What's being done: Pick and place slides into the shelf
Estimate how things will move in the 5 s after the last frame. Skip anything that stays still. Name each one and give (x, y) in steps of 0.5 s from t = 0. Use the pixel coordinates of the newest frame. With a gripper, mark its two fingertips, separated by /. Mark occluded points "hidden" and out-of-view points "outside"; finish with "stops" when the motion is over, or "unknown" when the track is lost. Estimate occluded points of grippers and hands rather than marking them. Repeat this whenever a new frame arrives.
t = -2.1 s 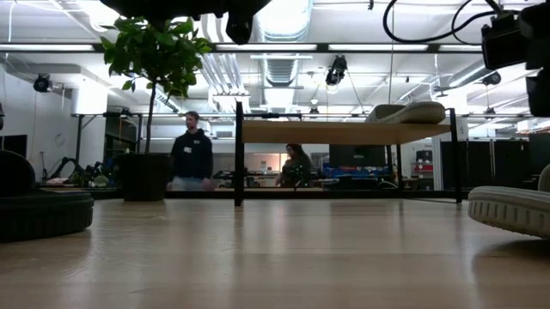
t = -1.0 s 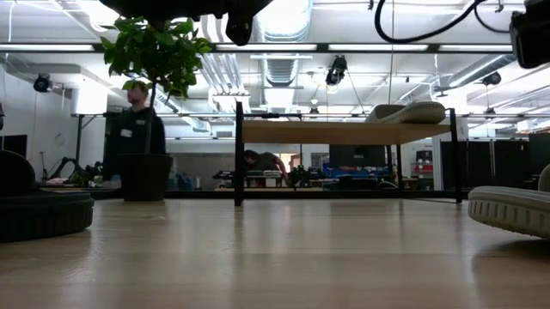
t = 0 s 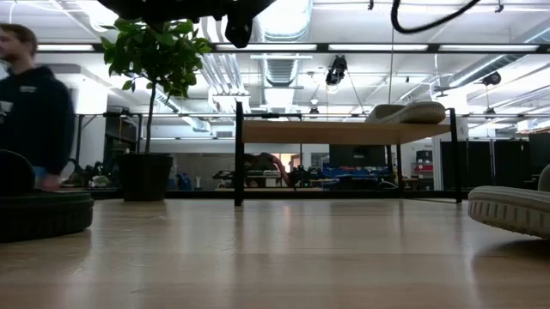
white slide sandal: (521, 207) (521, 207) (521, 207) (521, 207) (521, 207) (520, 207) (520, 207) (519, 207) (519, 207) (519, 208) (495, 164)

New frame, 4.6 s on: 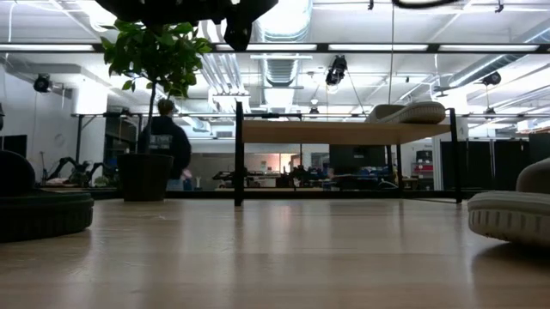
white slide sandal: (519, 208) (489, 153) (469, 109) (456, 73) (443, 36) (437, 35) (432, 26) (426, 22) (418, 24) (415, 25) (420, 25)
robot's left gripper: outside outside outside outside outside outside outside outside (329, 0)/outside (343, 3)/outside (360, 4)/outside
robot's right gripper: outside outside (479, 9)/(479, 9) outside outside (415, 4)/(415, 4) outside outside outside outside outside

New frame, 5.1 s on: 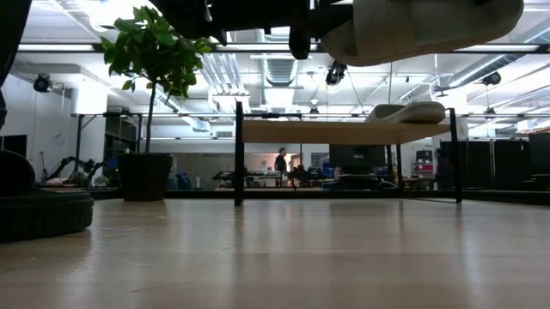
white slide sandal: (421, 25) (422, 21) (421, 15) (414, 14) (409, 13) (398, 11) (386, 13) stops
robot's left gripper: (360, 4)/outside outside outside outside outside outside outside outside outside outside outside

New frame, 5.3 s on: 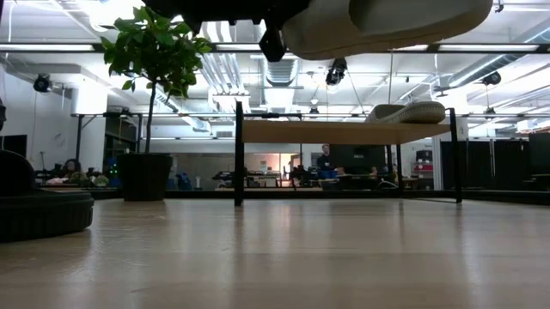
white slide sandal: (384, 20) (385, 19) (386, 18) (385, 16) (384, 14) (383, 14) (381, 13) (362, 10) (365, 12) (377, 33) (367, 39)
robot's right gripper: outside outside outside outside outside outside outside outside (369, 7)/(369, 7) (374, 36)/(374, 36) (365, 34)/(365, 34)

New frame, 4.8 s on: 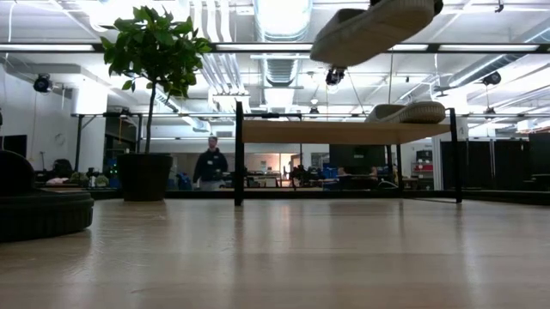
white slide sandal: (372, 30) (360, 52) (353, 90) (356, 108) (363, 111) (366, 110) (368, 110) (369, 111) (376, 110) stops
white slide sandal: (406, 113) (406, 113) (406, 113) (406, 113) (407, 113) (410, 113) (412, 112) (415, 112) (424, 112) stops
wooden shelf with black legs: (346, 144) (346, 144) (346, 144) (346, 144) (347, 144) (349, 144) (352, 144) (353, 144) (361, 144) stops
robot's right gripper: (365, 31)/(365, 31) (359, 53)/(359, 53) (356, 87)/(356, 87) (355, 108)/(355, 108) (362, 115)/(362, 115) (365, 112)/(365, 112) (366, 114)/(366, 114) (364, 117)/(369, 115) (368, 108)/(378, 106) (370, 103)/(380, 102) (364, 97)/(373, 97)

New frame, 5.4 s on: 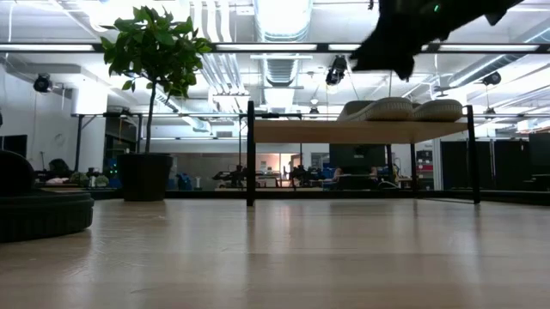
robot's left gripper: outside outside outside outside (174, 46)/(164, 14) (156, 21)/outside (83, 67)/(68, 48) outside outside outside outside
robot's right gripper: (349, 57)/(351, 66) outside outside outside outside outside outside stops

